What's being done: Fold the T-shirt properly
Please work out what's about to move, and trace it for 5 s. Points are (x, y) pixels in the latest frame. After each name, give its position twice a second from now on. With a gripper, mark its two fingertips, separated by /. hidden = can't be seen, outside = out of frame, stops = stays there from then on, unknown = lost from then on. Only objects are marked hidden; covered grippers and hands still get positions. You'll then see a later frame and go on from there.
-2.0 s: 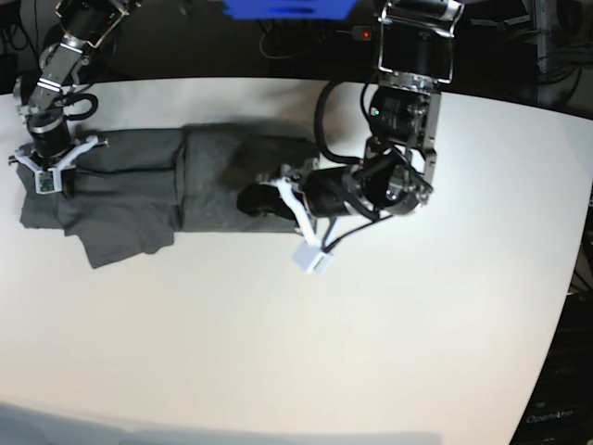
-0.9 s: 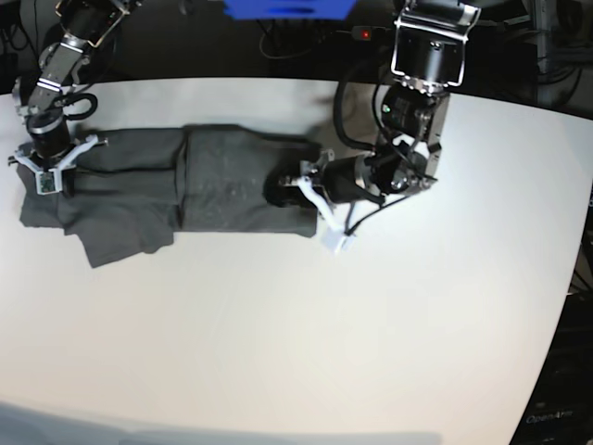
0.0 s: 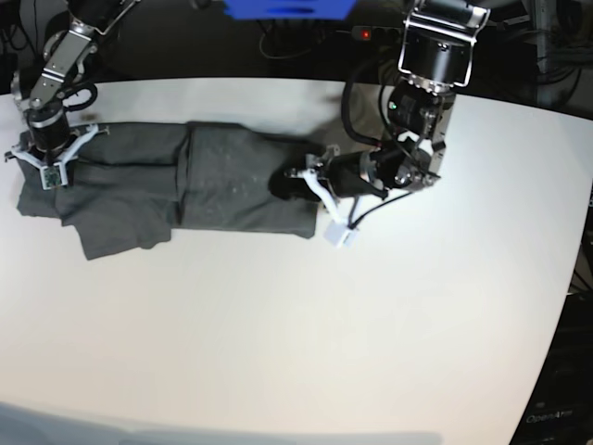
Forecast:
dark grey T-shirt: (163, 181) (163, 181) (163, 181) (163, 181) (163, 181) (163, 181) (168, 181) (186, 181) (215, 180) stops
robot's left gripper: (280, 190)/(278, 190) (278, 190)/(277, 190) (271, 195)/(270, 195) (271, 218)/(270, 218) (263, 207)/(261, 207) (259, 197)/(257, 196) (272, 197)/(271, 197) (295, 190)/(293, 190) (337, 188)/(335, 188) (341, 189)/(339, 189) (342, 189)/(340, 189)
robot's right gripper: (65, 185)/(64, 185) (53, 196)/(52, 196) (48, 195)/(38, 198) (48, 193)/(38, 196) (46, 192)/(36, 194) (46, 192)/(36, 194) (46, 192)/(36, 194) (43, 196)/(33, 199) (36, 191)/(25, 191) (3, 179)/outside (31, 193)/(21, 193)

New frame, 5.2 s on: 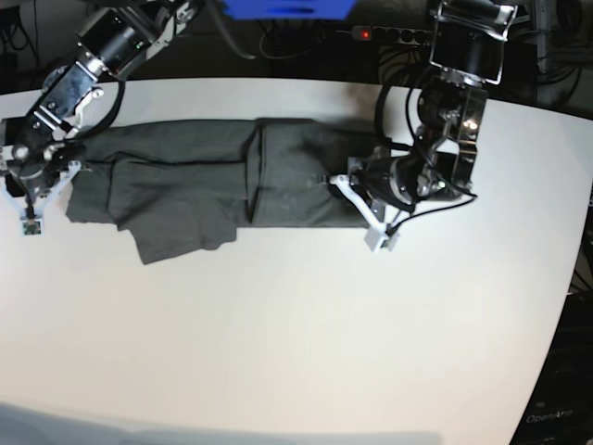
dark grey T-shirt: (220, 180) (220, 180) (220, 180) (220, 180) (220, 180) (220, 180) (225, 181) (228, 182) (232, 181) (236, 180) (242, 180)
robot's right gripper: (42, 191)/(33, 191) (60, 203)/(29, 203) (78, 202)/(52, 198) (75, 192)/(51, 188) (85, 194)/(60, 192) (97, 190)/(72, 188) (96, 190)/(72, 188) (109, 194)/(93, 193) (104, 188)/(101, 188) (109, 197)/(105, 197) (139, 203)/(135, 204)

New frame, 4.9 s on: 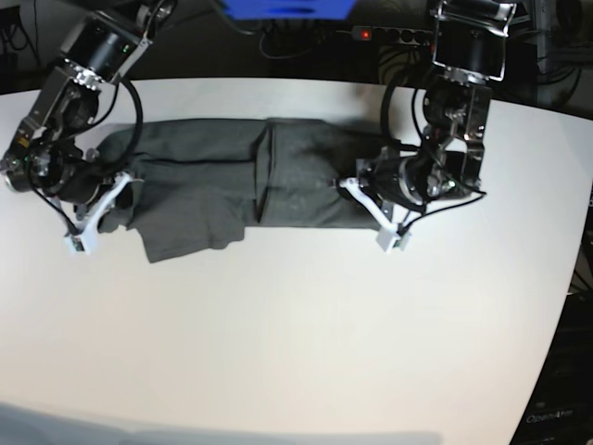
dark grey T-shirt: (239, 180) (254, 180) (267, 180) (278, 181) (291, 181) (297, 181) (301, 181) (306, 181) (312, 182) (319, 182) (323, 180)
robot's left gripper: (350, 190)/(349, 190) (350, 191)/(349, 191) (350, 190)/(348, 190) (349, 190)/(348, 190) (350, 190)/(348, 190) (348, 189)/(346, 189) (348, 197)/(346, 197) (389, 208)/(387, 208) (428, 195)/(426, 195) (458, 188)/(456, 188) (457, 179)/(455, 179)
robot's right gripper: (131, 201)/(127, 201) (171, 195)/(167, 196) (206, 196)/(202, 197) (251, 211)/(246, 214) (295, 201)/(291, 205) (313, 199)/(309, 203) (317, 197)/(314, 201) (322, 206)/(318, 210) (334, 210)/(330, 215) (356, 211)/(353, 216) (391, 177)/(390, 182)

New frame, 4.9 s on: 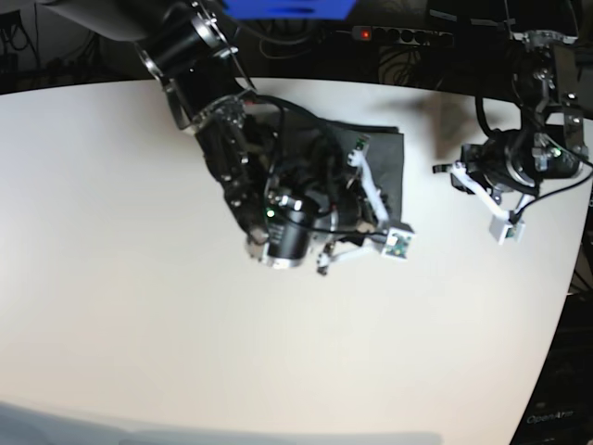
dark grey T-shirt: (322, 181) (326, 177) (329, 173) (331, 172) (332, 172) (330, 172) (328, 172) (316, 174) (296, 180) (267, 200) (234, 210)
robot's left gripper: (457, 184)/(456, 184) (456, 170)/(454, 170) (455, 169)/(453, 169) (451, 169)/(449, 169) (450, 169)/(448, 169) (452, 180)/(450, 180) (451, 179)/(450, 179) (440, 187)/(438, 187) (440, 188)/(438, 188) (440, 193)/(439, 193) (441, 199)/(440, 199)
robot's right gripper: (379, 193)/(377, 199) (382, 146)/(381, 151) (391, 138)/(380, 170) (394, 146)/(378, 195) (396, 146)/(377, 204) (369, 166)/(352, 225) (348, 162)/(330, 219) (346, 148)/(327, 203) (308, 162)/(287, 213) (276, 184)/(252, 230) (236, 196)/(214, 233)

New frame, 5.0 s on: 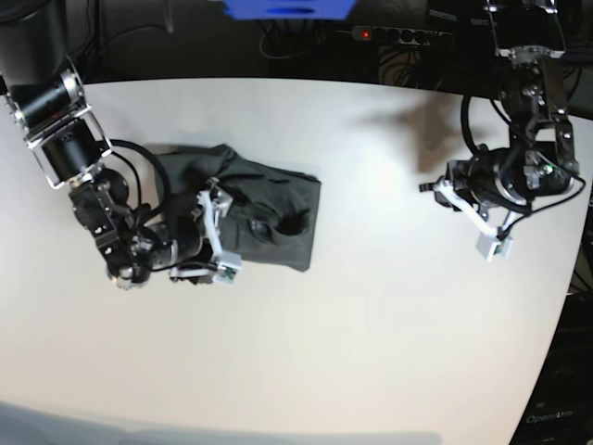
dark grey T-shirt: (234, 210) (218, 208) (188, 213) stops
robot's left gripper: (441, 199)/(440, 199) (442, 199)/(440, 199) (442, 200)/(440, 200) (433, 202)/(432, 202) (433, 206)/(431, 206) (432, 204)/(430, 204) (427, 203)/(425, 203) (427, 205)/(425, 205) (429, 206)/(428, 206) stops
robot's right gripper: (236, 196)/(214, 233) (223, 191)/(198, 237) (186, 205)/(165, 259) (197, 219)/(177, 275) (192, 238)/(170, 293) (140, 240)/(117, 294) (134, 230)/(121, 259) (142, 243)/(138, 252) (145, 237)/(145, 238) (137, 234)/(136, 235) (141, 252)/(141, 252)

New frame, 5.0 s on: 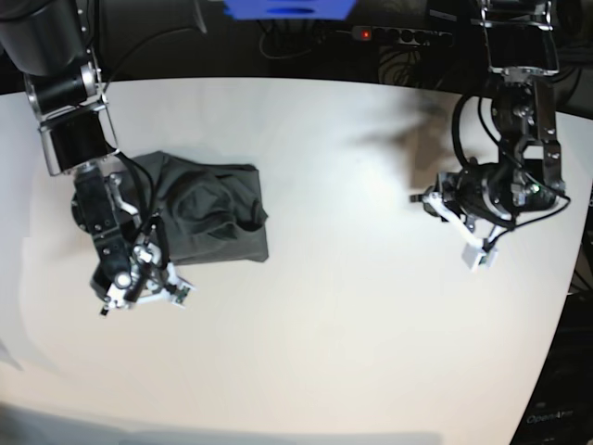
robot's left gripper: (430, 209)/(428, 209) (430, 214)/(428, 214) (432, 215)/(431, 215) (407, 235)/(405, 235) (402, 229)/(400, 229) (402, 230)/(400, 229) (409, 231)/(407, 231) (408, 231)/(406, 231) (377, 245)/(375, 245) (321, 242)/(320, 242) (301, 266)/(287, 264)
robot's right gripper: (141, 252)/(141, 252) (127, 253)/(127, 254) (142, 246)/(141, 246) (139, 240)/(138, 240) (145, 224)/(144, 225) (176, 204)/(176, 205) (198, 180)/(197, 181) (180, 175)/(180, 176) (115, 197)/(114, 197) (104, 184)/(104, 184) (111, 172)/(110, 173)

